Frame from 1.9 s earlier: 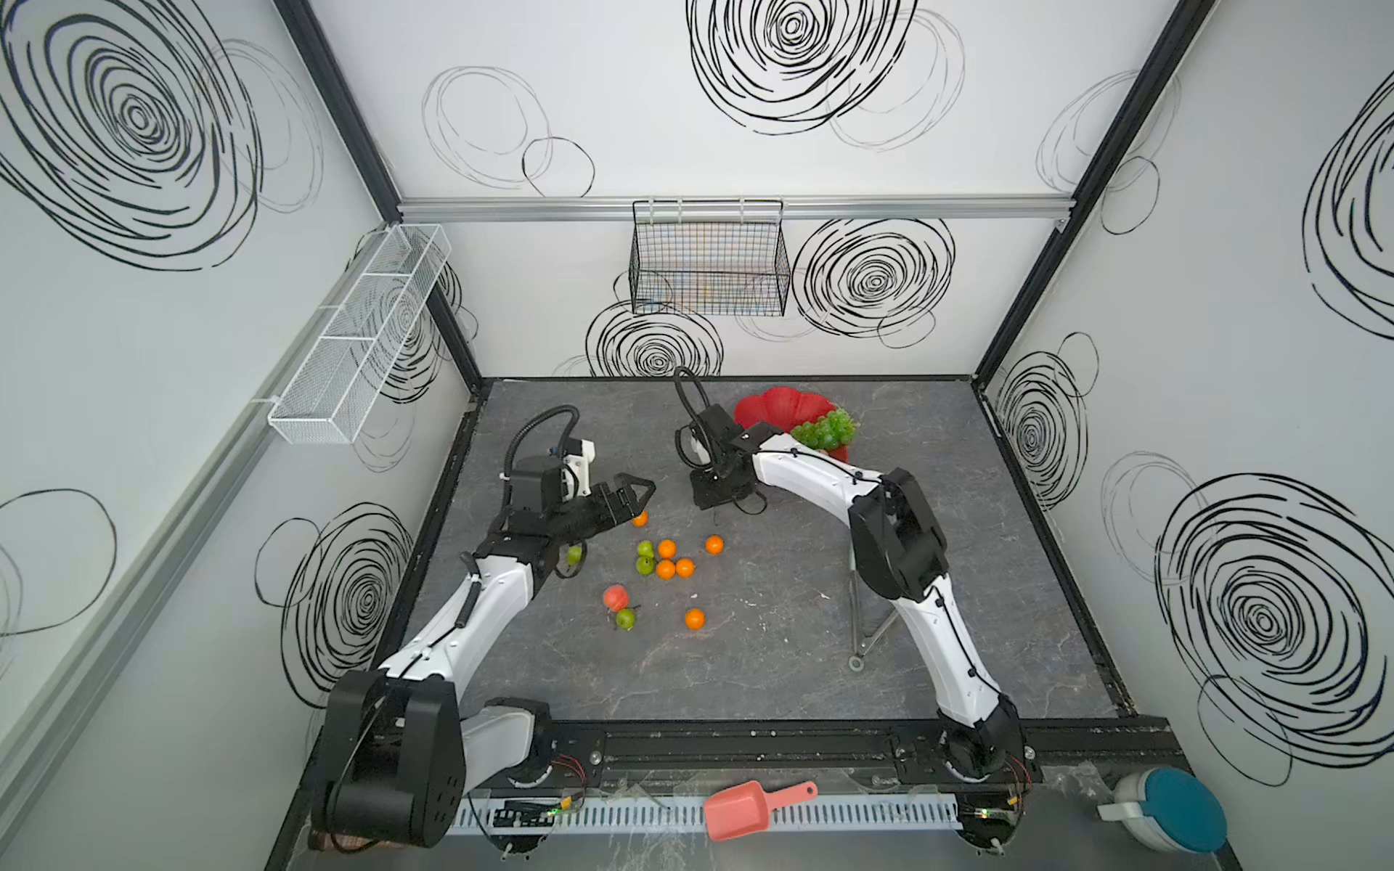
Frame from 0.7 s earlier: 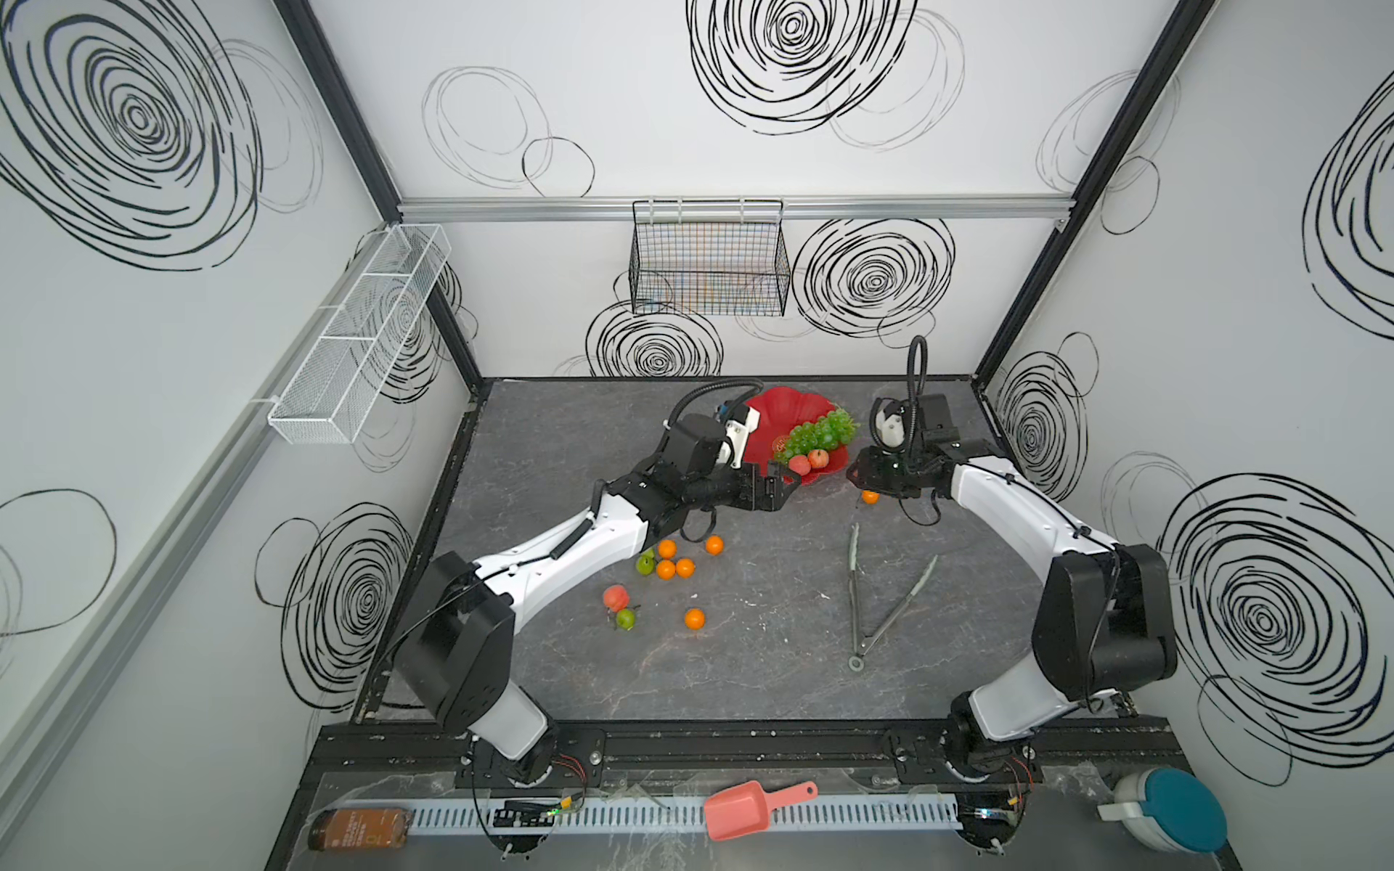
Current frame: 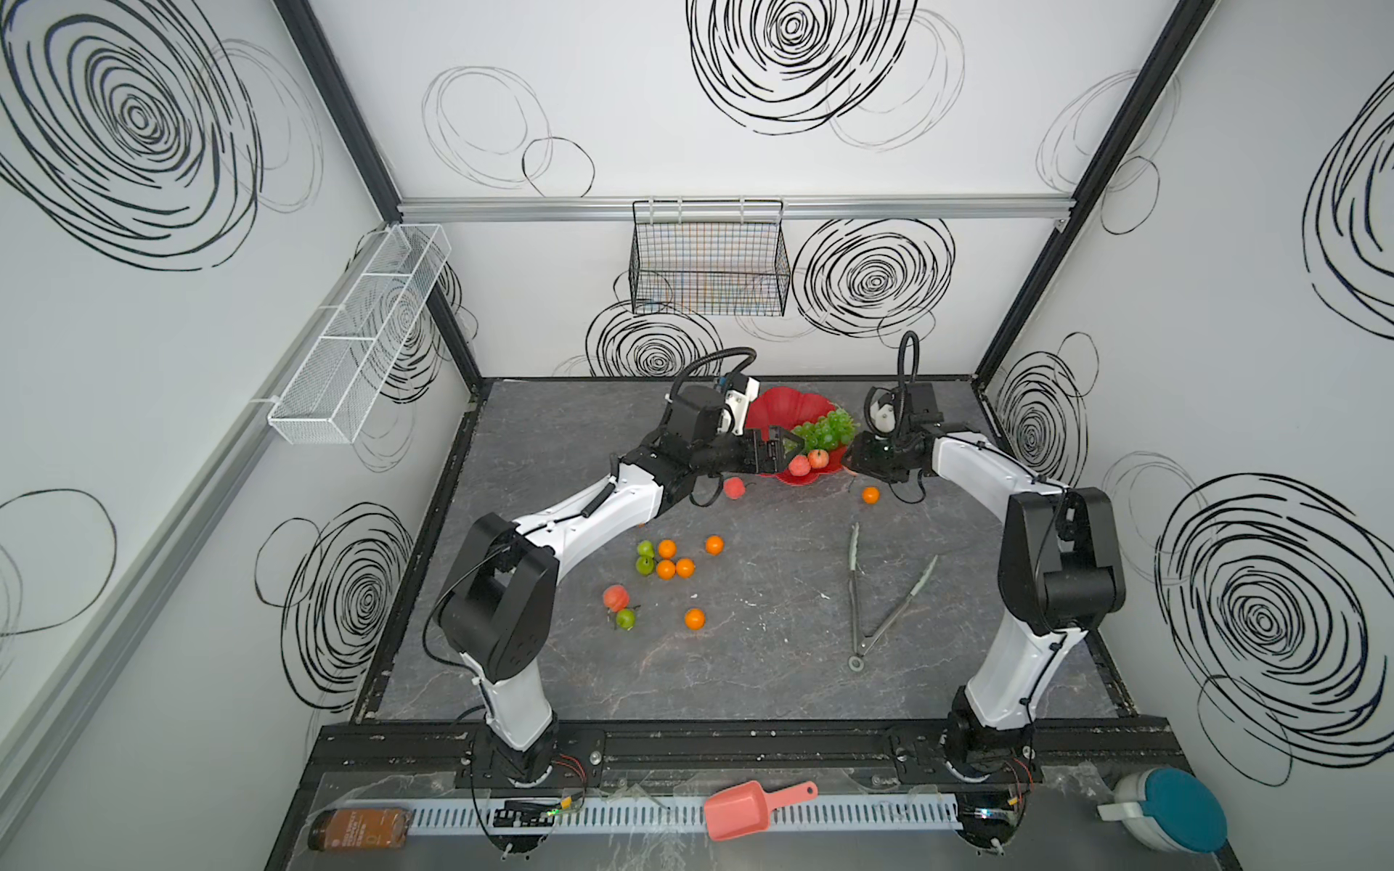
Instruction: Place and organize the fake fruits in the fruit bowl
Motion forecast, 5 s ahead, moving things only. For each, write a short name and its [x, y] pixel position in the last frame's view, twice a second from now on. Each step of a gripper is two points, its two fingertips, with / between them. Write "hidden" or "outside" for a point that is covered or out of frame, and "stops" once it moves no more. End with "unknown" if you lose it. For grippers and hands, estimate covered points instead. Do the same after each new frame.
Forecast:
left gripper: [793, 457]/[802, 442] [794, 452]/[803, 437] [795, 453]/[804, 438] [792, 454]/[801, 439] [781, 458]/[792, 443] [734, 470]/[745, 454] [687, 482]/[698, 465] [672, 486]/[683, 469] [674, 486]/[684, 470] [675, 486]/[684, 470] [685, 486]/[694, 471]
right gripper: [850, 468]/[847, 453] [832, 458]/[830, 443] [828, 457]/[826, 442] [826, 457]/[824, 441] [821, 457]/[818, 441] [780, 477]/[776, 459] [739, 498]/[733, 477] [725, 503]/[720, 481] [726, 501]/[722, 479] [728, 501]/[725, 480] [736, 497]/[734, 478]

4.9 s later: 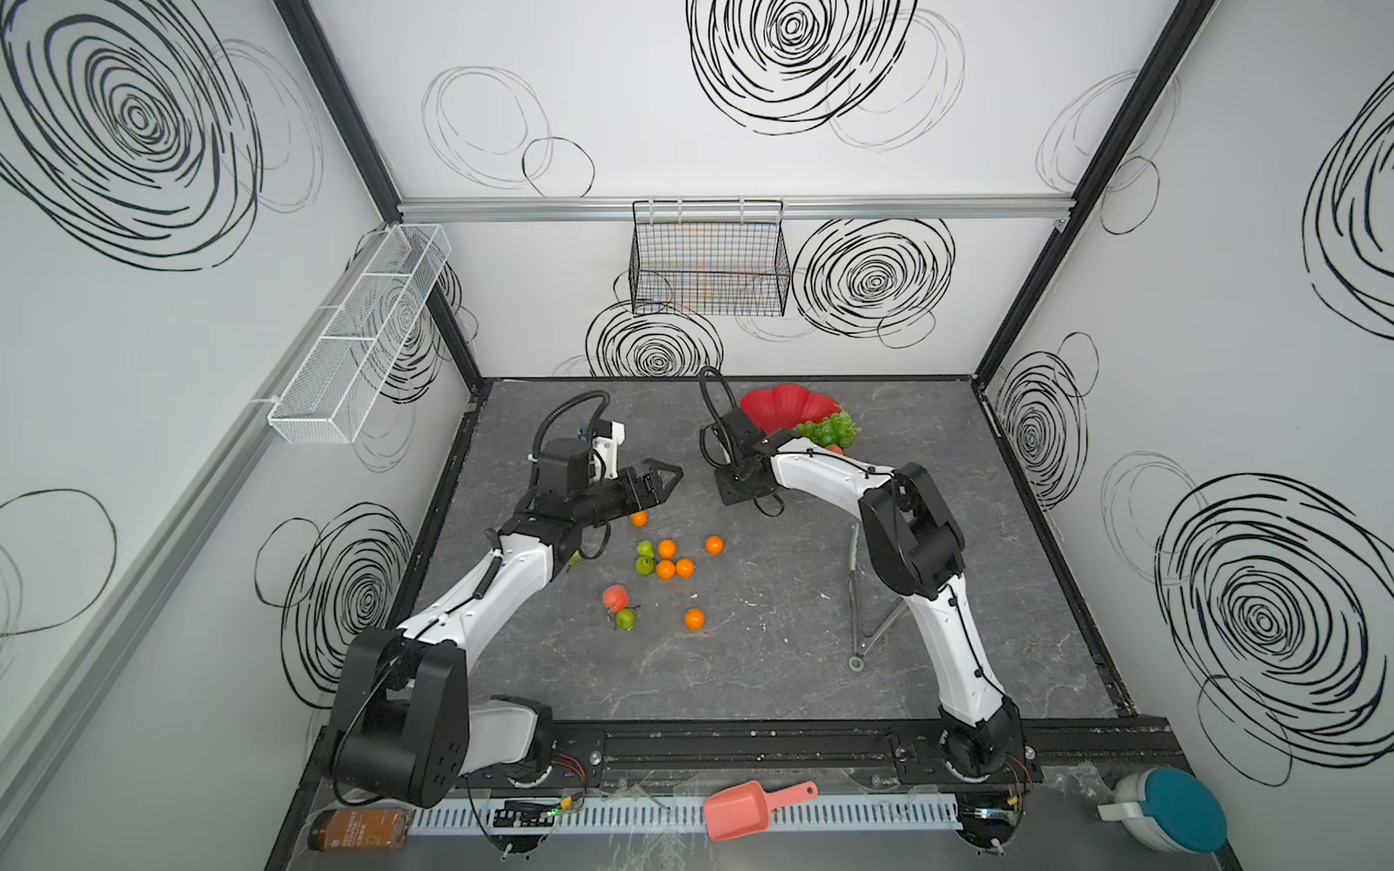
left gripper: [675, 486]/[684, 470] [713, 488]/[722, 472] [750, 490]/[759, 474] [760, 483]/[769, 468] [762, 475]/[771, 460] [758, 471]/[767, 456] [725, 485]/[734, 470] [693, 499]/[701, 484] [658, 517]/[667, 501] [622, 542]/[628, 523] [602, 550]/[603, 530]
right gripper: [728, 501]/[725, 481] [760, 487]/[758, 467] [793, 473]/[791, 454] [797, 470]/[795, 451] [795, 470]/[793, 451] [789, 473]/[787, 454] [769, 489]/[766, 468] [750, 505]/[746, 483] [722, 527]/[717, 506] [681, 562]/[673, 540] [656, 580]/[646, 558]

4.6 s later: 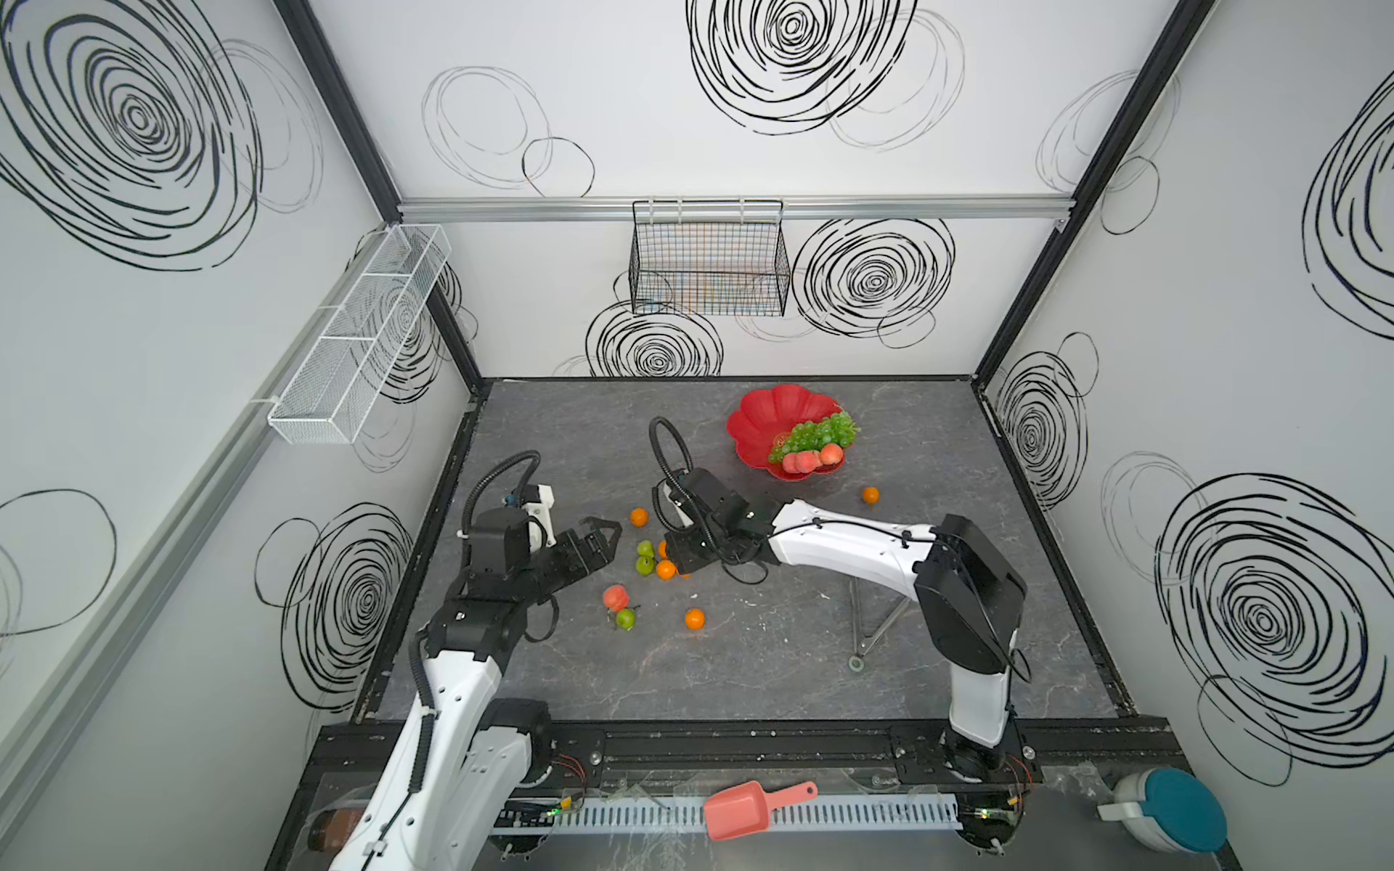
pink peach: [616, 597] hidden hidden hidden hidden hidden hidden [674, 567] [758, 529] [802, 494] hidden
left gripper: [614, 547]/[621, 527] [599, 551]/[598, 531] [583, 556]/[576, 535] [571, 560]/[558, 538] [573, 560]/[560, 538] [577, 557]/[564, 535] [606, 549]/[598, 528] [653, 541]/[654, 522] [713, 534]/[719, 517] [750, 488]/[756, 471] [753, 467]/[760, 450]
right gripper: [673, 568]/[664, 547] [651, 583]/[642, 561] [630, 598]/[619, 576] [613, 610]/[602, 588] [614, 612]/[603, 591] [617, 612]/[606, 591] [634, 603]/[624, 581] [673, 582]/[665, 561] [756, 542]/[750, 522] [799, 500]/[794, 480] [795, 471]/[791, 453]

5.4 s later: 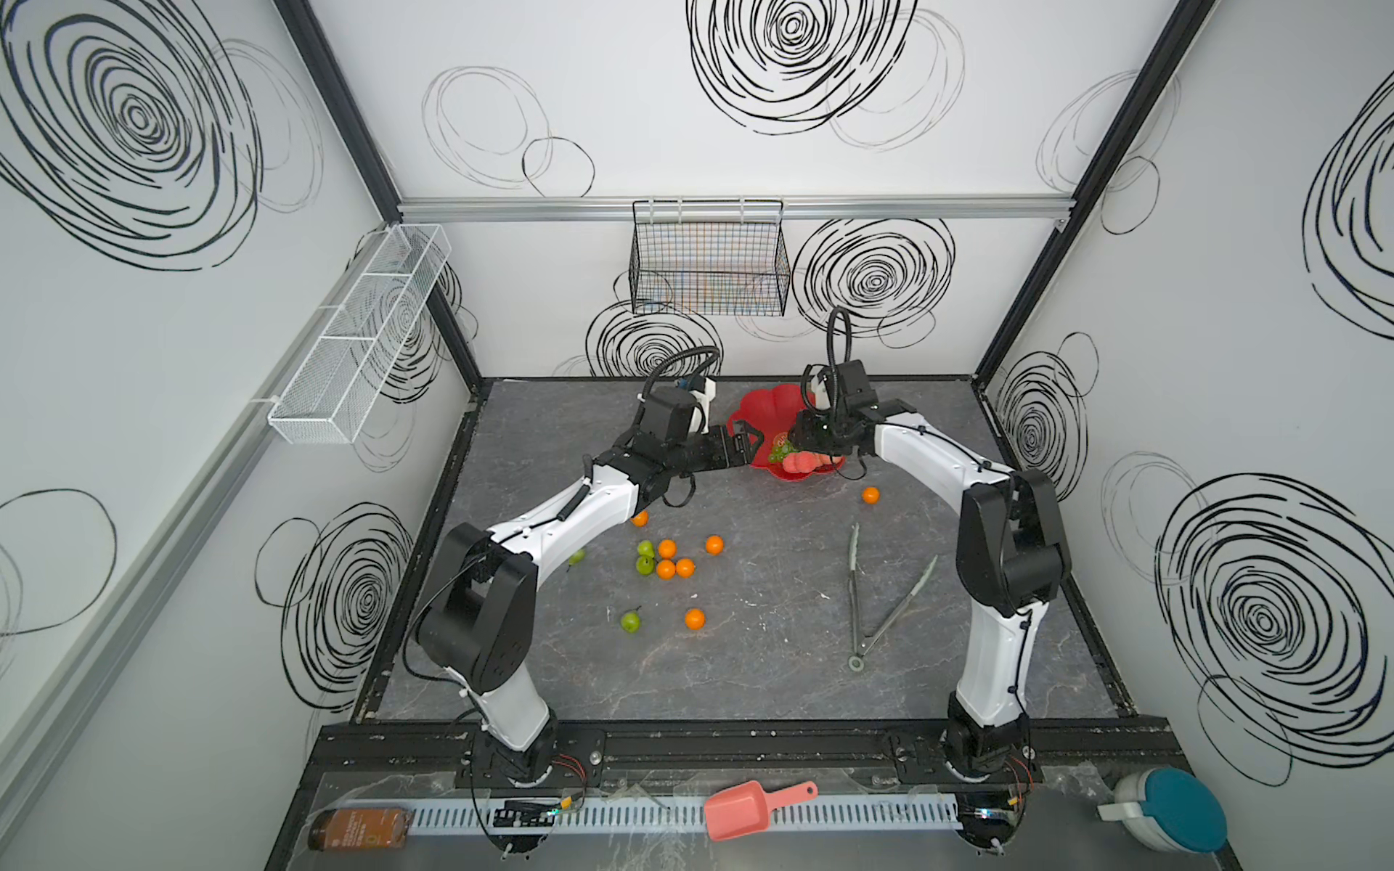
pink peach: hidden hidden [764, 453] [774, 438] stops
right gripper: [793, 449]/[788, 431] [784, 454]/[780, 435] [775, 458]/[771, 439] [792, 456]/[788, 437] [806, 457]/[803, 439] [808, 466]/[805, 448] [805, 455]/[802, 438] [792, 432]/[787, 415] [778, 429]/[784, 415] stops

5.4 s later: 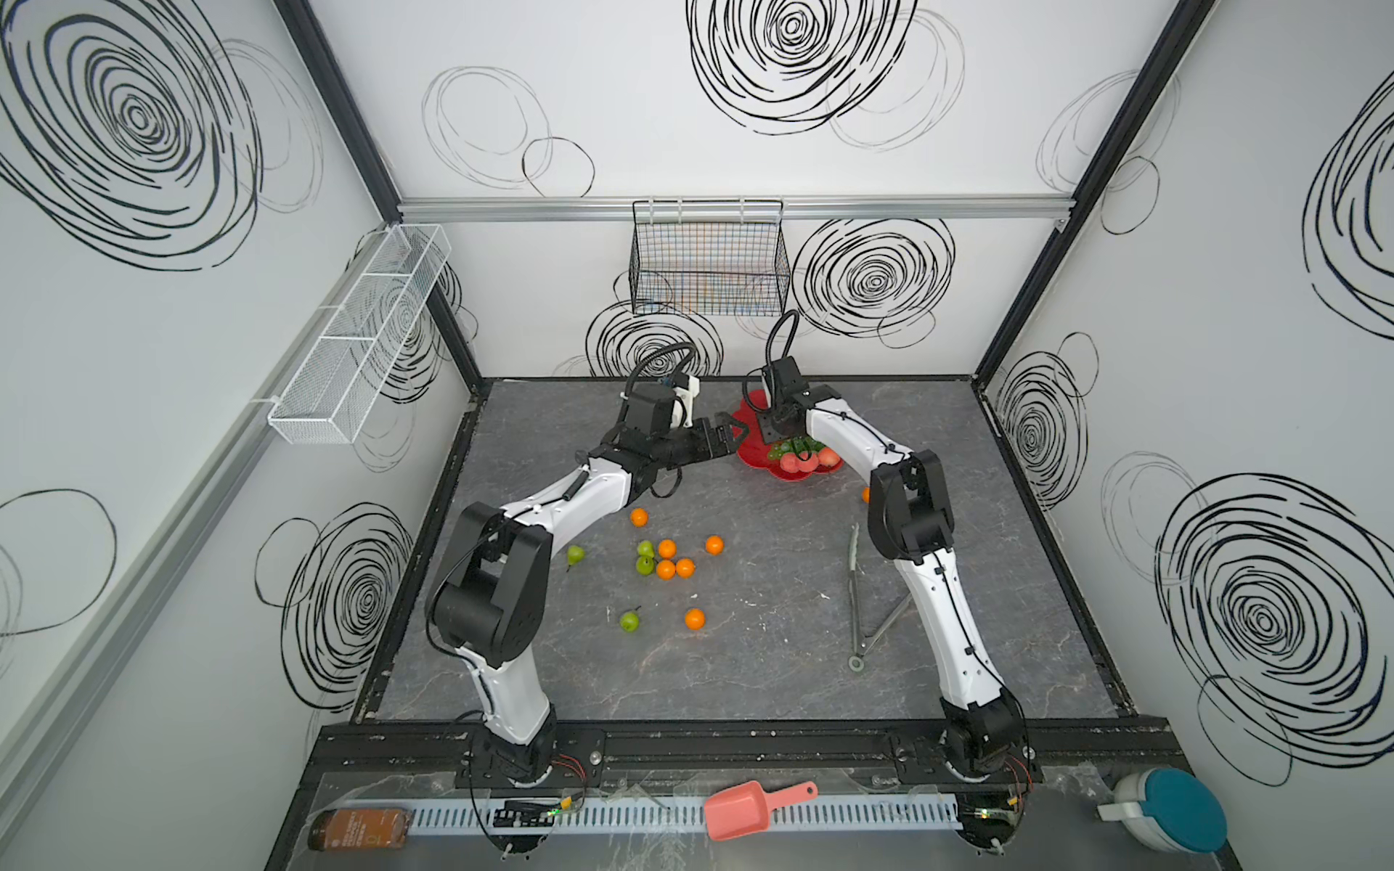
left gripper: [740, 442]/[747, 427] [735, 440]/[741, 424] [729, 438]/[735, 421] [723, 437]/[730, 420] [727, 460]/[733, 442] [727, 465]/[734, 449] [725, 464]/[734, 449] [722, 463]/[731, 448] [716, 461]/[725, 446] [725, 466]/[734, 450] [782, 488]/[791, 472]
right gripper: [769, 442]/[786, 433] [769, 439]/[786, 431] [769, 436]/[786, 429] [769, 434]/[786, 428] [769, 451]/[786, 446] [764, 462]/[784, 456] [764, 464]/[784, 458] [764, 466]/[784, 459] [766, 461]/[785, 455] [783, 454]/[800, 448] [834, 476]/[841, 464]

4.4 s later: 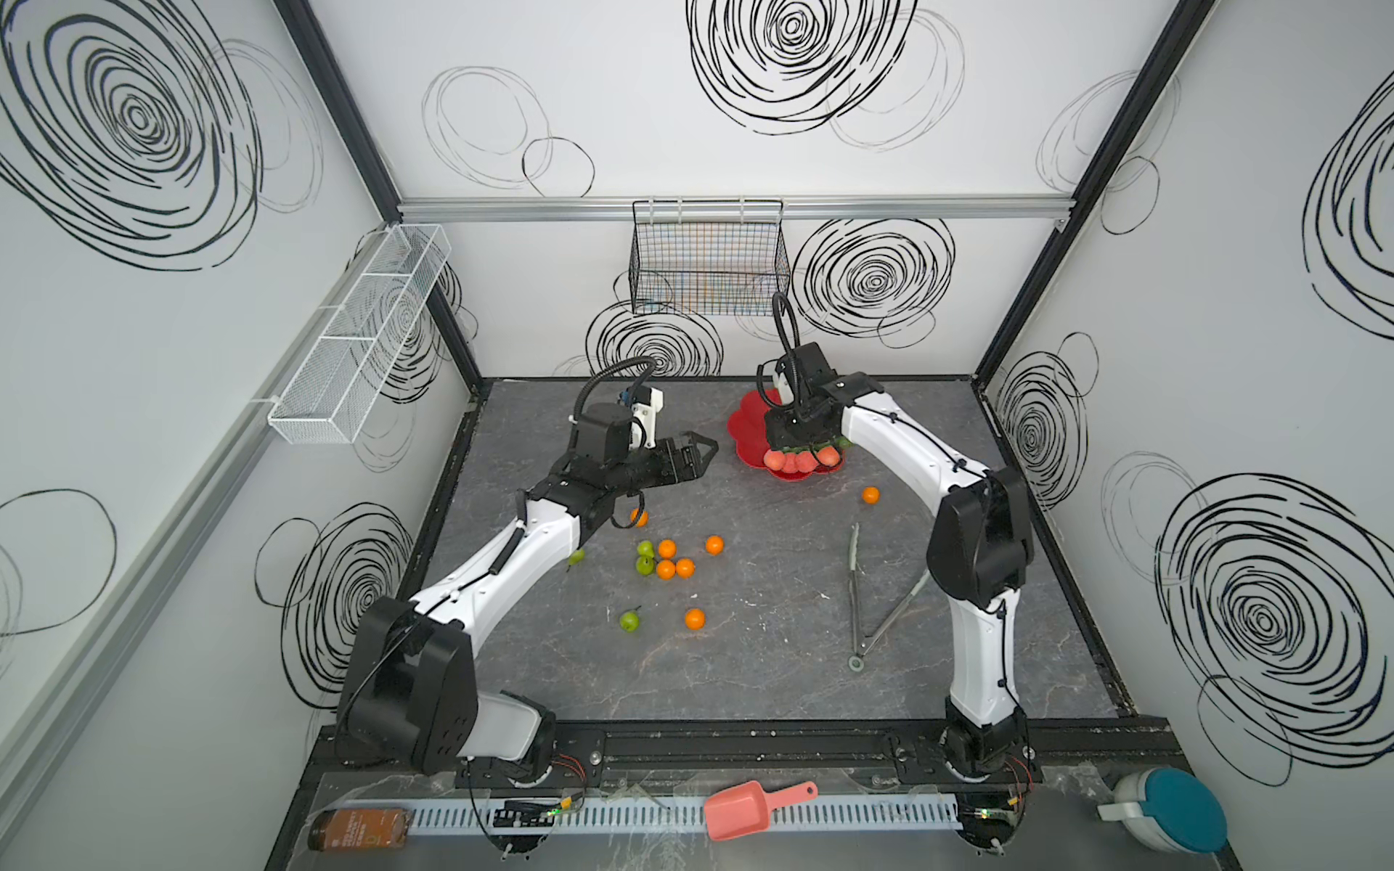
left gripper: [710, 459]/[719, 444] [766, 482]/[776, 466] [823, 505]/[834, 488] [841, 517]/[852, 501] [845, 520]/[856, 505] [844, 522]/[855, 506] [840, 523]/[851, 507] [832, 516]/[843, 499] [782, 470]/[791, 452] [741, 439]/[749, 421] [724, 431]/[730, 413]
right gripper: [769, 449]/[788, 444] [820, 470]/[830, 460] [872, 492]/[872, 476] [872, 495]/[870, 478] [866, 497]/[863, 479] [866, 499]/[865, 483] [868, 501]/[869, 485] [873, 505]/[873, 490] [842, 483]/[839, 467] [802, 455]/[798, 438] [766, 431]/[762, 416]

